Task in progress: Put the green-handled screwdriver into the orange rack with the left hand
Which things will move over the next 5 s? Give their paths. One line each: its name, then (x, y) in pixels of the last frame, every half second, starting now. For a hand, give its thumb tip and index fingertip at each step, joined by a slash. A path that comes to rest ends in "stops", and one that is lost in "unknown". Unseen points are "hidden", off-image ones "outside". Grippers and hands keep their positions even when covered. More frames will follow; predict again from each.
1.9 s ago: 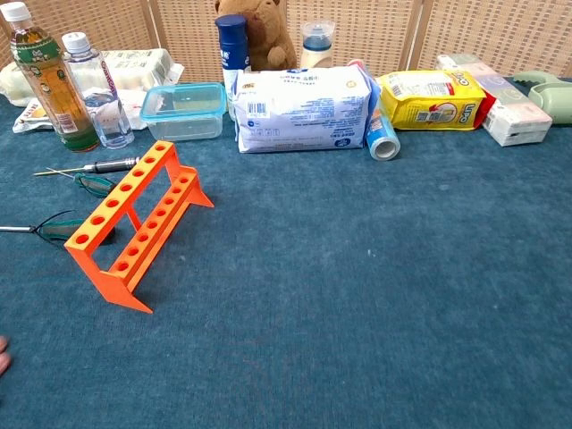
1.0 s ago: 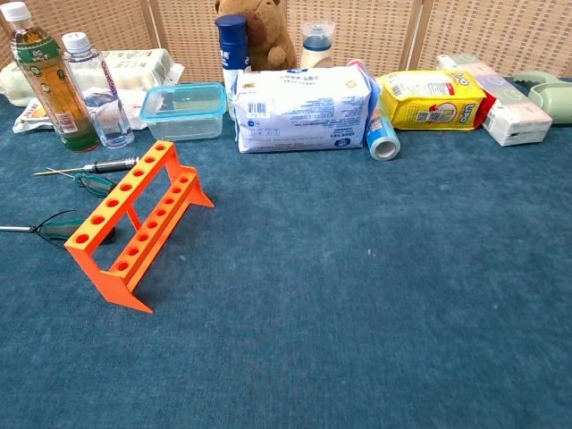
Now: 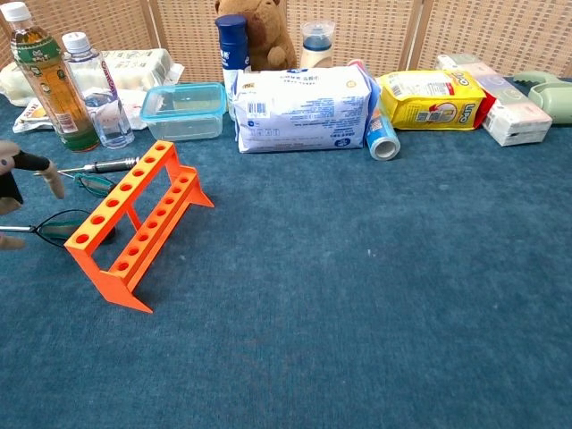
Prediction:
large green-handled screwdriver: (52, 231) (52, 231) (52, 231) (52, 231) (50, 227) (39, 204) (30, 163) (19, 136) (7, 141) (2, 167) (2, 176)
left robot hand: (23, 244)/(63, 197) (56, 247)/(89, 208) (70, 249)/(100, 214) (73, 248)/(103, 217) (71, 241)/(101, 216) (62, 221)/(89, 202) outside outside outside outside outside

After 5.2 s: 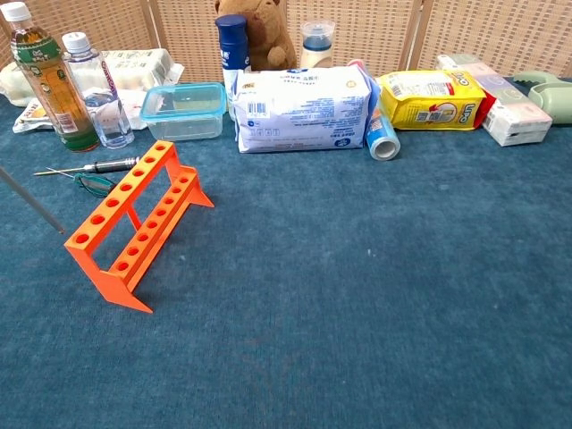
large green-handled screwdriver: (2, 173) (2, 161) (6, 158) (13, 162) (47, 203) (67, 230) (65, 233) (64, 234) (64, 234) (64, 234) (52, 235)
orange rack: (135, 224) (135, 224) (135, 224) (135, 224) (130, 231) (125, 235) stops
left robot hand: outside outside outside outside outside outside outside outside (66, 231)/(144, 80) (91, 223)/(165, 79) (61, 181)/(125, 36)

